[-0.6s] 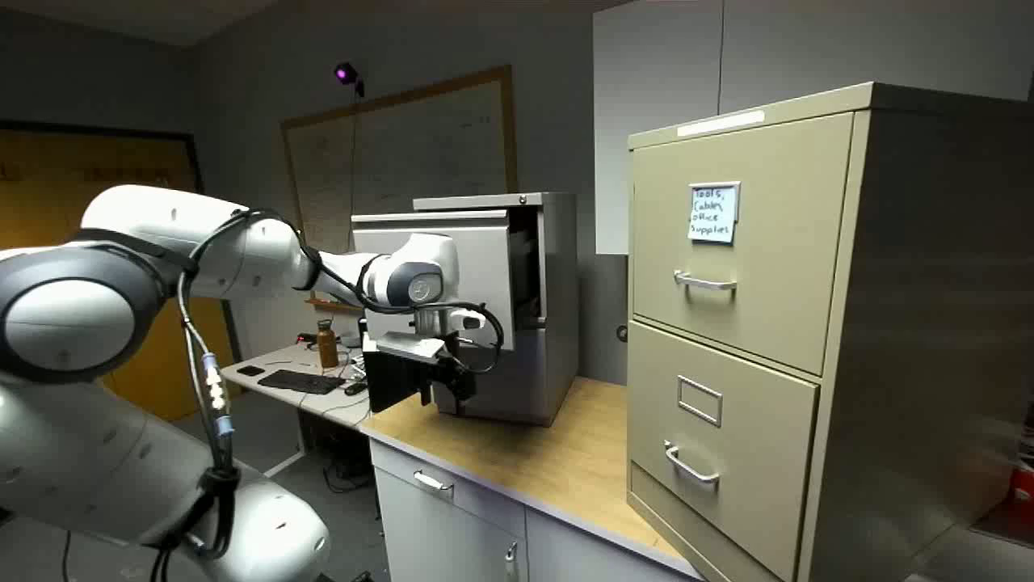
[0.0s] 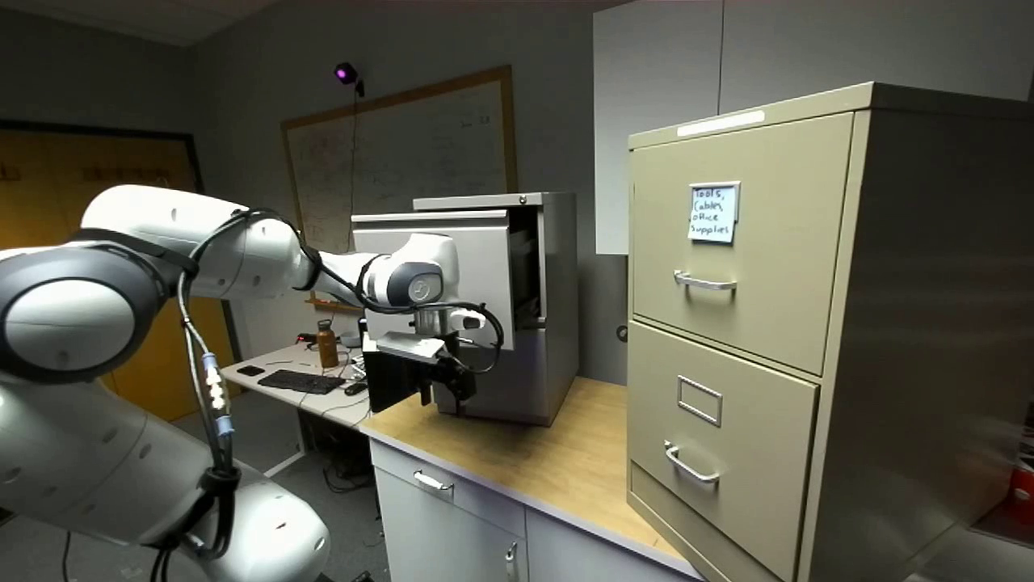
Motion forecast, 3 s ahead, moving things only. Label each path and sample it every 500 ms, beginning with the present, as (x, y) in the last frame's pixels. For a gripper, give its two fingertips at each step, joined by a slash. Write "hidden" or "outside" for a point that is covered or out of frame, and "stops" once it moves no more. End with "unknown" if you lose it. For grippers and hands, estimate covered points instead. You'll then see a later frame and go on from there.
gray filing cabinet drawer: (448, 280) (448, 280) (448, 280) (448, 280) (450, 279) (455, 277) (467, 270)
gripper: (461, 414)/(428, 403) (461, 414)/(428, 403) (461, 399)/(428, 390) (450, 351)/(418, 348) (430, 308)/(417, 308) (420, 291)/(419, 291) (425, 280)/(424, 280)

